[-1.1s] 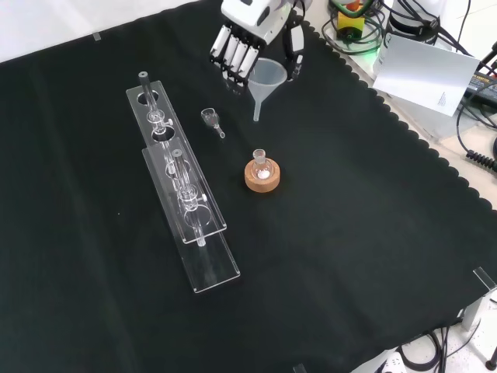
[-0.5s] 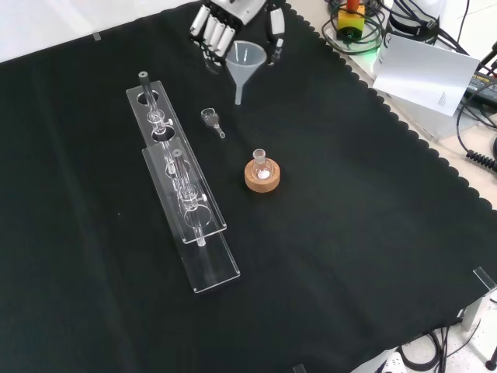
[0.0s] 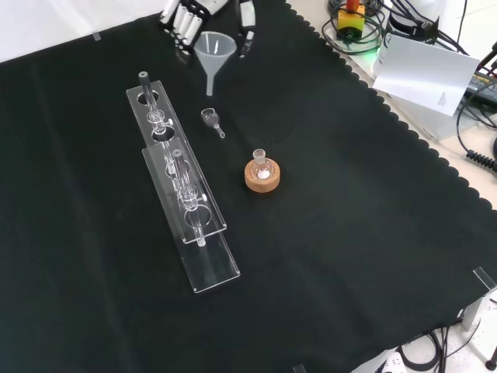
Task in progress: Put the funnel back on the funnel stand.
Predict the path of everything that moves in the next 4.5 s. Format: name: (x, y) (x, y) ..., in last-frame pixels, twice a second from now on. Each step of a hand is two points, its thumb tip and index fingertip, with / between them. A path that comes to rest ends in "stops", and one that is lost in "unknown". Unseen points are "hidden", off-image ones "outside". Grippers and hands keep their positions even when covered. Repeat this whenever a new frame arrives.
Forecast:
translucent plastic funnel: (214, 54) (179, 48) (167, 57) (146, 57) (141, 61) (141, 56) (141, 55) (142, 66) (142, 77) (143, 89)
five-fingered robot hand: (241, 56)/(189, 58) (208, 51)/(153, 50) (196, 60)/(140, 60) (175, 61)/(119, 59) (171, 64)/(114, 64) (169, 58)/(113, 58) (171, 58)/(114, 58) (171, 60)/(109, 63) (171, 63)/(103, 68) (172, 65)/(98, 73)

